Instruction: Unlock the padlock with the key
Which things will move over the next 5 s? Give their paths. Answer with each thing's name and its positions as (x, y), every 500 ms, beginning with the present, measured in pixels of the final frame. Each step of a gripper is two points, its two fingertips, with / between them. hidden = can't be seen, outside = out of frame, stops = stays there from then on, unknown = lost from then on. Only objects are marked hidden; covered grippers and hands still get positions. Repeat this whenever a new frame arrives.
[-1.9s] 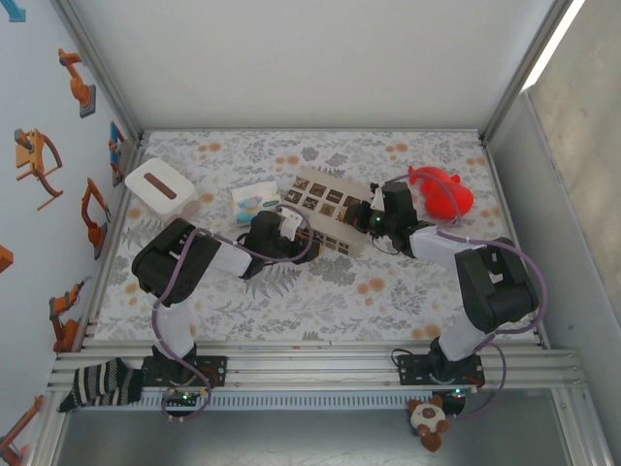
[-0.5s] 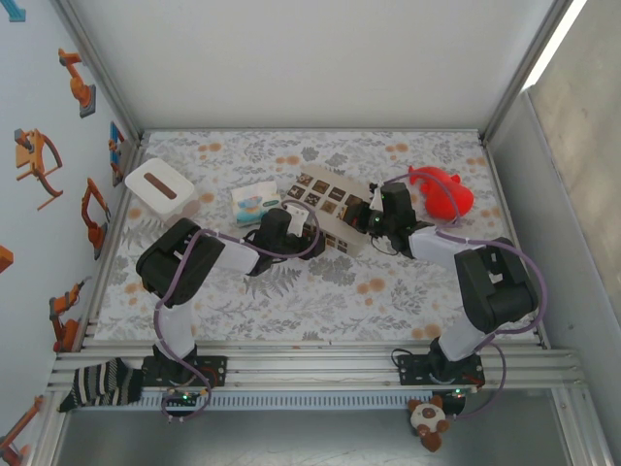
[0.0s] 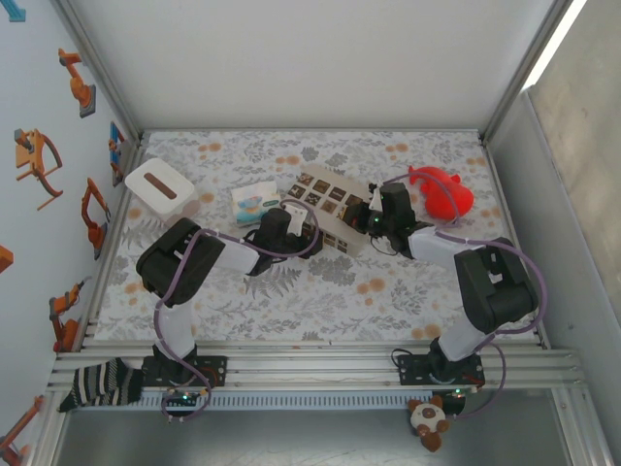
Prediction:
small silver key: hidden hidden (358, 260) (352, 264) (347, 257) (346, 246) (342, 243) stops
robot's left gripper: (319, 239)/(325, 241) (321, 239)/(326, 240) (327, 243)/(331, 243) (332, 241)/(336, 241) (333, 237)/(337, 236) stops
robot's right gripper: (342, 215)/(342, 215) (343, 208)/(343, 208) (359, 255)/(359, 255) (352, 278)/(352, 278) (345, 264)/(346, 264) (345, 253)/(346, 252) (341, 247)/(342, 247) stops

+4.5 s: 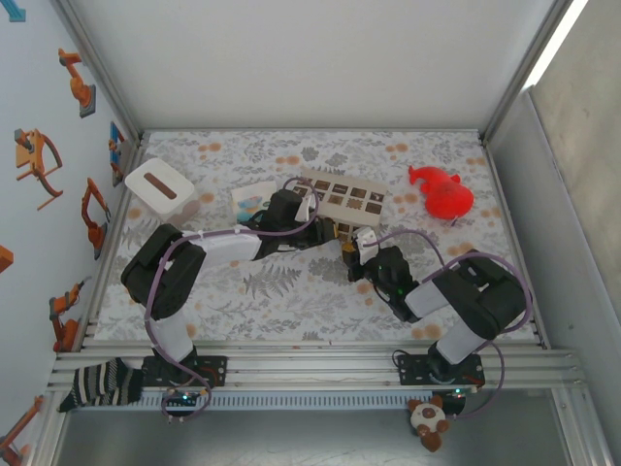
small silver key: (342, 240) (342, 239) (342, 239) (341, 238) (339, 234) (337, 230) (337, 228) (340, 234) (342, 243) (342, 247) (339, 248)
robot's left gripper: (333, 236)/(337, 235) (333, 236)/(337, 235) (333, 236)/(337, 235) (333, 235)/(338, 234) (332, 232)/(336, 231) (331, 228)/(335, 227) (331, 228)/(335, 227) (334, 234)/(338, 233) (332, 244)/(341, 241) (305, 238)/(317, 233) (304, 240)/(312, 234)
robot's right gripper: (343, 246)/(344, 246) (345, 244)/(345, 244) (344, 244)/(344, 244) (344, 241)/(344, 241) (341, 239)/(341, 239) (337, 232)/(337, 231) (337, 231)/(337, 231) (339, 238)/(339, 238) (341, 248)/(341, 248) stops

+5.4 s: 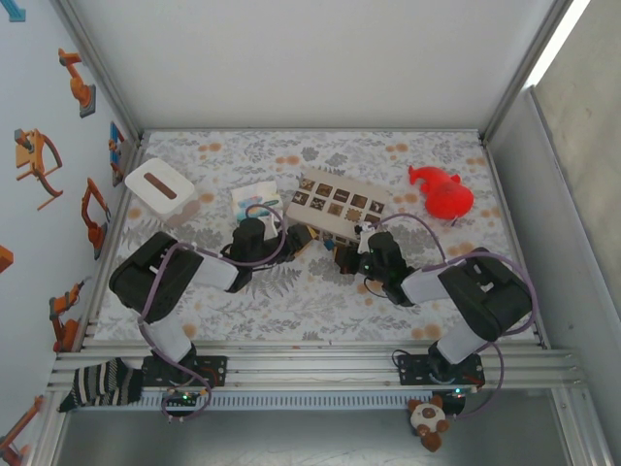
robot's left gripper: (310, 243)/(316, 237) (316, 251)/(322, 244) (323, 251)/(328, 244) (327, 248)/(330, 244) (328, 246)/(329, 244) stops
robot's right gripper: (334, 251)/(334, 251) (333, 253)/(333, 253) (331, 253)/(331, 253) (329, 253)/(329, 253) (328, 250)/(333, 252) (341, 250)/(351, 246) (336, 276)/(342, 263) (338, 267)/(346, 250) (332, 267)/(337, 254) (329, 256)/(333, 245) (331, 247)/(332, 244)

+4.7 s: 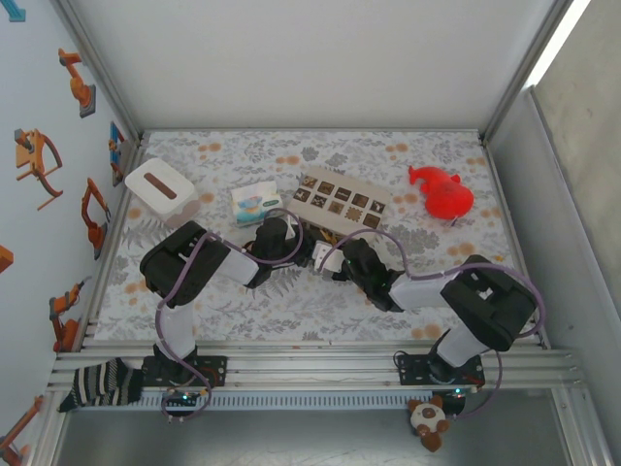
beige plastic basket: (339, 208) (339, 206) (339, 205) (339, 204) (344, 205) (351, 206) (353, 207) (356, 207) (357, 208) (356, 206) (354, 199)
small silver key: hidden hidden hidden hidden hidden (354, 251) (351, 251) (348, 252) (346, 252) (347, 248) (347, 240)
robot's left gripper: (330, 243)/(331, 241) (330, 241)/(331, 239) (331, 240)/(332, 238) (332, 241)/(333, 240) (322, 246)/(327, 239) (291, 217)/(302, 210) (289, 209)/(303, 204) (290, 211)/(306, 206) (298, 217)/(313, 211) stops
robot's right gripper: (329, 251)/(333, 242) (332, 246)/(332, 244) (333, 244)/(333, 244) (334, 246)/(334, 246) (344, 252)/(344, 252) (358, 251)/(358, 251) (356, 262)/(363, 262) (361, 253)/(375, 254) (354, 246)/(366, 252) (356, 234)/(369, 241) (360, 218)/(372, 224)

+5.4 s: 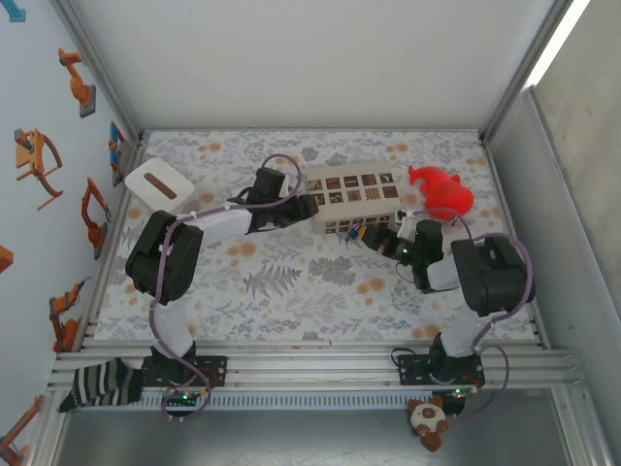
small blue padlock: (353, 234) (352, 233) (351, 231) (351, 230) (352, 231) (354, 231) (362, 228) (371, 227) (368, 249) (353, 289) (352, 288)
small silver key: (347, 240) (347, 239) (347, 238) (347, 237) (348, 238) (350, 238) (358, 235) (367, 233) (364, 255) (350, 297) (351, 296)
robot's left gripper: (302, 216)/(317, 211) (302, 216)/(317, 211) (302, 216)/(317, 211) (302, 216)/(317, 211) (301, 216)/(317, 211) (302, 216)/(317, 212) (305, 218)/(320, 214) (303, 220)/(320, 215) (281, 204)/(303, 202) (251, 223)/(278, 223) (217, 223)/(252, 221)
robot's right gripper: (361, 230)/(371, 235) (352, 221)/(360, 226) (349, 219)/(356, 223) (351, 221)/(355, 224) (355, 224)/(355, 224) (358, 223)/(358, 224) (367, 221)/(367, 221) (377, 217)/(377, 217) (370, 246)/(370, 246) (350, 282)/(350, 282) (354, 258)/(365, 260)

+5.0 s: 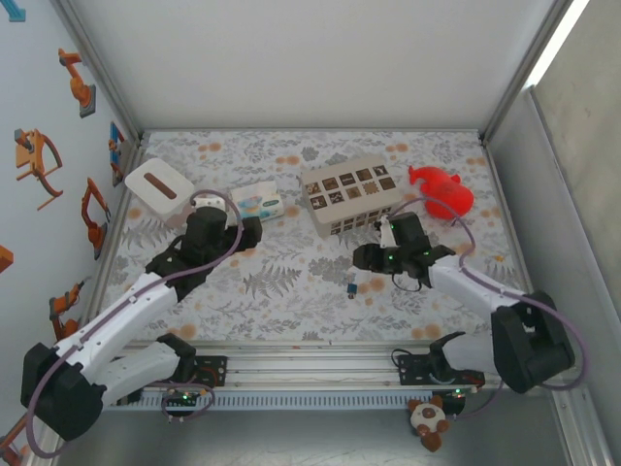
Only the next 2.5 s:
robot's left gripper: (218, 223)/(253, 221) (167, 227)/(204, 218) (156, 231)/(192, 223) (166, 227)/(201, 223) (172, 225)/(205, 223) (171, 216)/(204, 214)
robot's right gripper: (353, 259)/(365, 261) (403, 223)/(435, 224) (425, 226)/(460, 233) (416, 221)/(449, 223) (420, 214)/(453, 217) (420, 214)/(453, 217)

